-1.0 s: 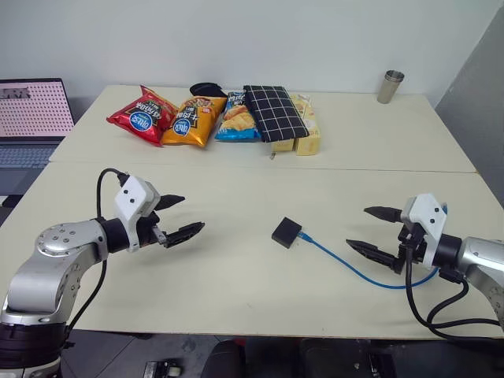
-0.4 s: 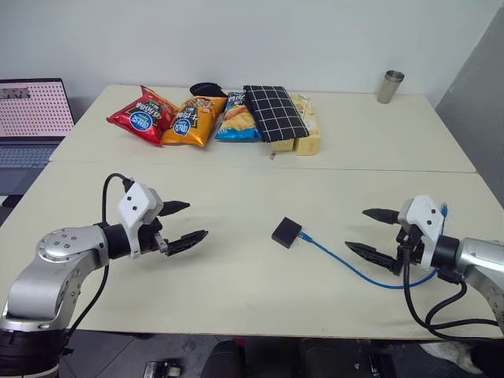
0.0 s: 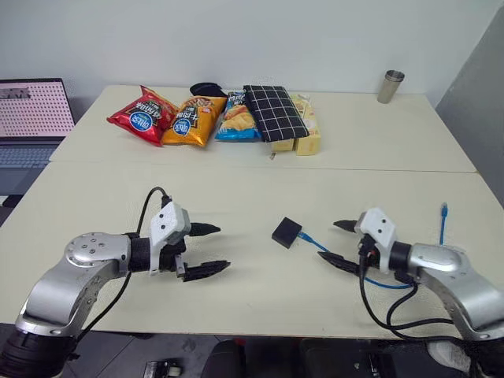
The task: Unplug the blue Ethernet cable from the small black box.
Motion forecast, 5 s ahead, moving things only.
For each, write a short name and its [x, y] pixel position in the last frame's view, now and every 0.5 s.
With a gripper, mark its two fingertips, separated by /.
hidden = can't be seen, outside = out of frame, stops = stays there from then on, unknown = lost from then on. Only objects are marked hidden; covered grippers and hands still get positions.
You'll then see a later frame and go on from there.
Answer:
small black box: [287, 232] [287, 232] [285, 235] [257, 221] [255, 223] [257, 223] [260, 228] [262, 234] [262, 240] [264, 244] [265, 246]
blue Ethernet cable: [385, 257] [385, 257] [386, 253] [370, 228] [369, 228] [370, 228] [372, 231] [373, 235] [373, 239] [374, 242] [375, 244]
left gripper: [220, 229]/[231, 263] [232, 231]/[239, 267] [239, 226]/[249, 257] [252, 214]/[264, 232] [256, 216]/[260, 225] [259, 216]/[262, 225] [261, 221]/[263, 230] [263, 227]/[264, 237] [264, 233]/[265, 243] [266, 236]/[266, 247] [267, 238]/[266, 249]
right gripper: [333, 224]/[317, 252] [308, 227]/[299, 243] [302, 229]/[301, 235] [273, 207]/[274, 214] [272, 207]/[273, 215] [277, 208]/[278, 227] [283, 211]/[282, 233] [280, 220]/[279, 236] [277, 231]/[277, 238] [280, 235]/[280, 241] [282, 236]/[282, 245]

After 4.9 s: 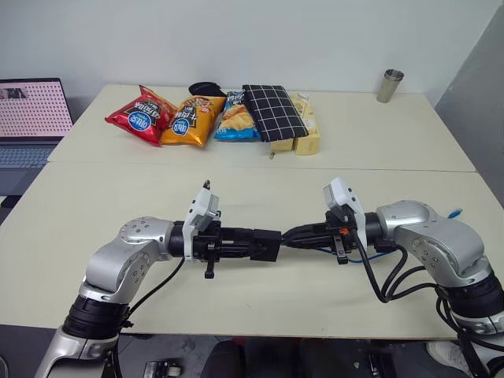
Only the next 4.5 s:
small black box: [265, 246] [265, 245] [265, 244] [265, 248] [265, 251] [259, 248] [243, 216] [219, 195] [196, 189] [187, 186]
blue Ethernet cable: [375, 244] [375, 242] [375, 240] [376, 244] [376, 247] [376, 239] [397, 230] [402, 228] stops
left gripper: [267, 238]/[266, 249] [267, 237]/[266, 248] [267, 236]/[266, 247] [267, 240]/[265, 251] [266, 243]/[265, 254] [261, 241]/[260, 251] [244, 211]/[246, 218] [215, 194]/[226, 201] [186, 193]/[207, 201] [172, 198]/[195, 206]
right gripper: [281, 237]/[281, 243] [286, 232]/[285, 250] [283, 234]/[281, 249] [287, 239]/[285, 251] [291, 244]/[288, 253] [294, 224]/[293, 230] [320, 201]/[315, 208] [315, 191]/[304, 208] [294, 187]/[283, 209] [289, 191]/[277, 215]

